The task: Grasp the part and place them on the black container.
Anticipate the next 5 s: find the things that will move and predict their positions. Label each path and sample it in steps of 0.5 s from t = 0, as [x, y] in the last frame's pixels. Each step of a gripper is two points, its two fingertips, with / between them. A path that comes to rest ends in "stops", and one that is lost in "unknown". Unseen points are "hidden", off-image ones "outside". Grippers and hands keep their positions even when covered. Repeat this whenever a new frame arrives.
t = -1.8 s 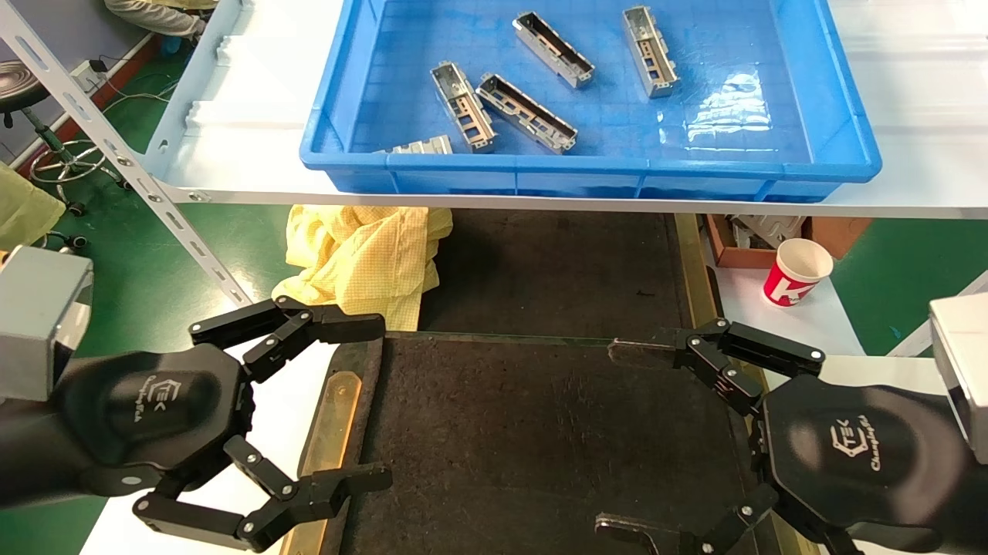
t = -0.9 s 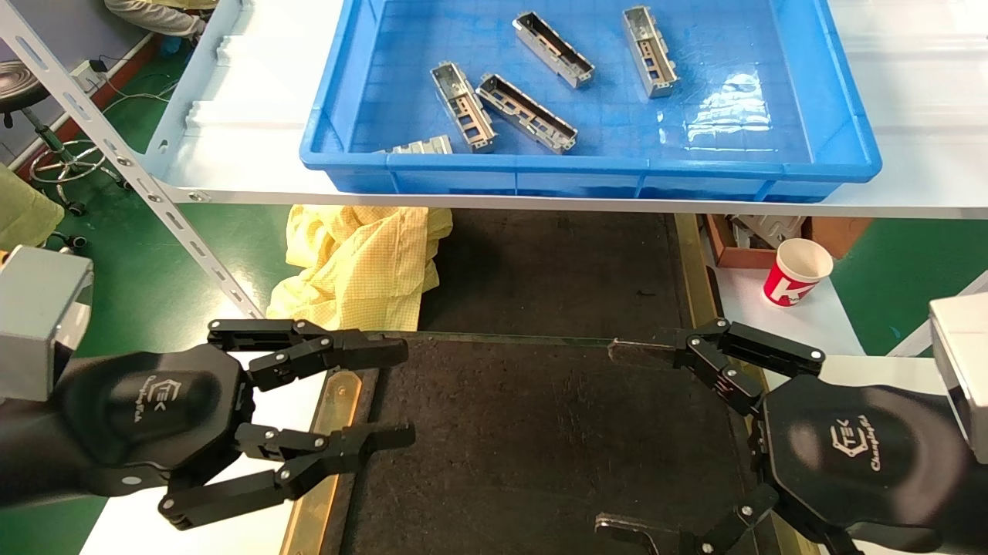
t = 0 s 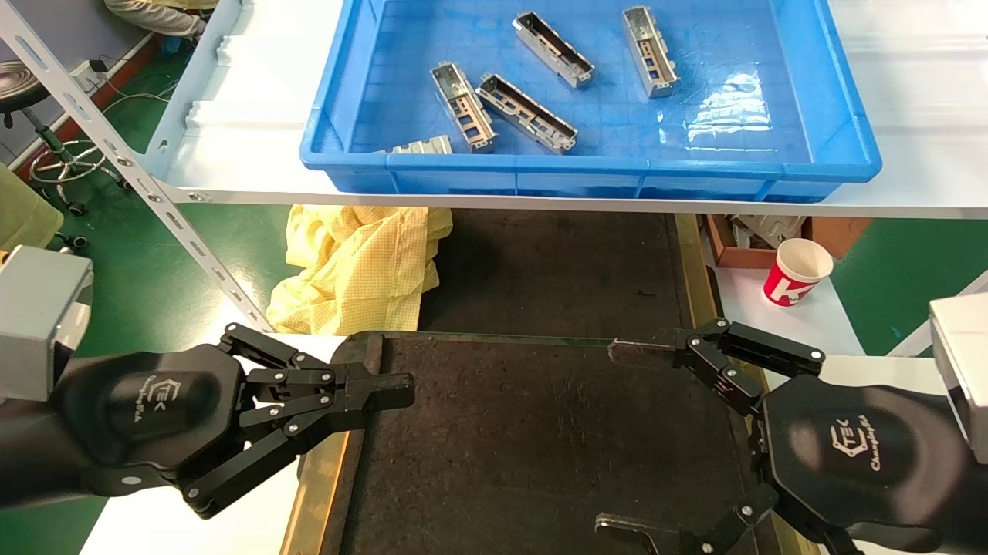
left gripper: [412, 384]/[414, 395] [412, 384]/[414, 395] [412, 384]/[414, 395] [408, 365]/[412, 417] [404, 347]/[411, 439] [389, 331]/[396, 466] [383, 327]/[391, 474] stops
right gripper: [610, 351]/[597, 526] [642, 211]/[610, 344] [579, 6]/[529, 105] [570, 3]/[526, 92] [562, 0]/[523, 80] [544, 24]/[508, 103] [533, 54]/[495, 131] [526, 56]/[488, 130] [520, 70]/[490, 126] [513, 88]/[496, 124] [518, 77]/[508, 96]

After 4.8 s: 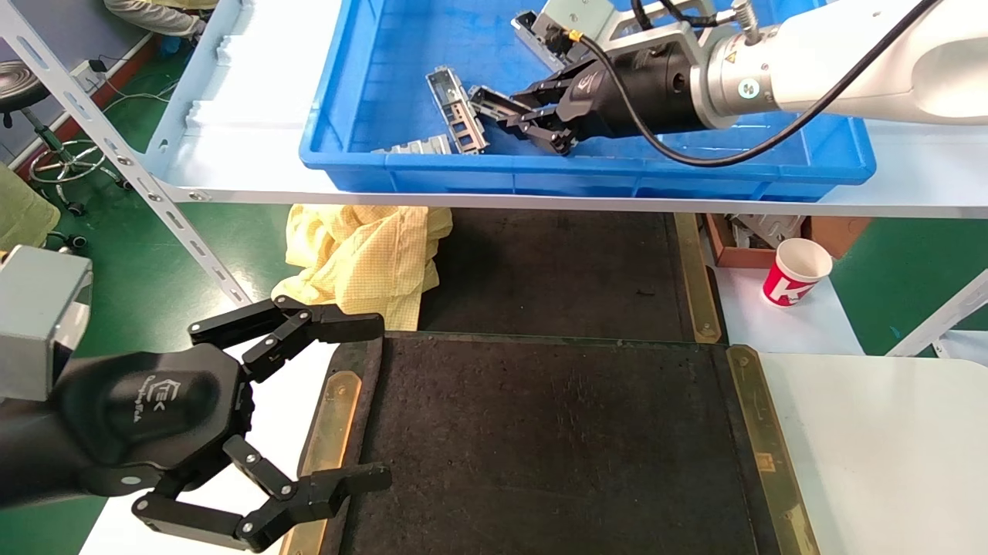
slotted metal part: [522, 119] hidden hidden [576, 81] [566, 245] [528, 375] [479, 430] [448, 415] [442, 384] [426, 387] [420, 390]
right gripper: [509, 99]/[499, 123] [531, 44]/[521, 55] [554, 1]/[543, 12] [568, 50]/[558, 88] [553, 217]/[552, 261] [509, 352]/[512, 396] [458, 412]/[461, 448] [434, 398]/[434, 430] [429, 369]/[426, 397] [415, 373]/[412, 401] [409, 377]/[406, 404]

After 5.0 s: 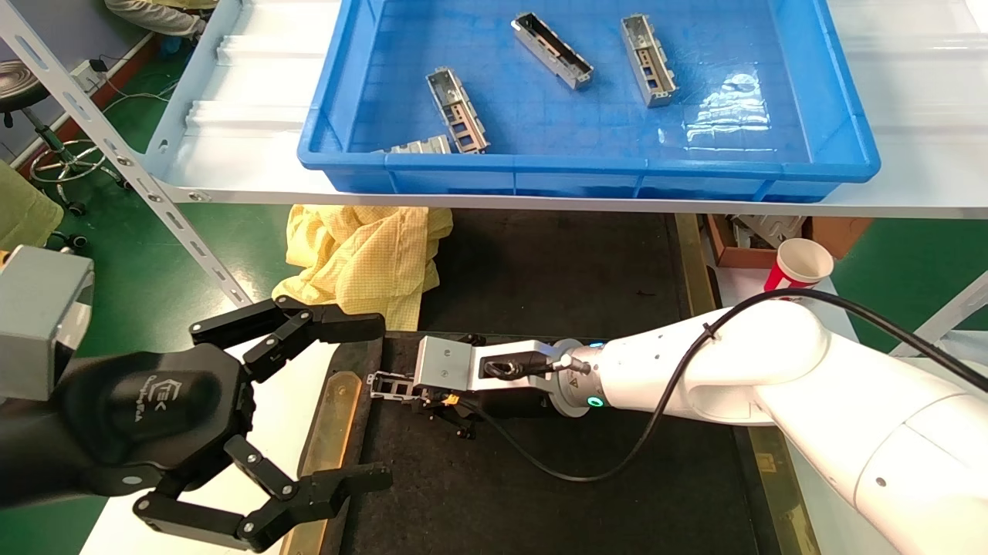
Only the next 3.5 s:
right gripper: [409, 376]/[406, 404] [408, 362]/[400, 405] [408, 340]/[394, 404] [408, 328]/[392, 411] [410, 324]/[389, 417] [452, 317]/[424, 422] [507, 307]/[474, 427] [585, 340]/[568, 502]

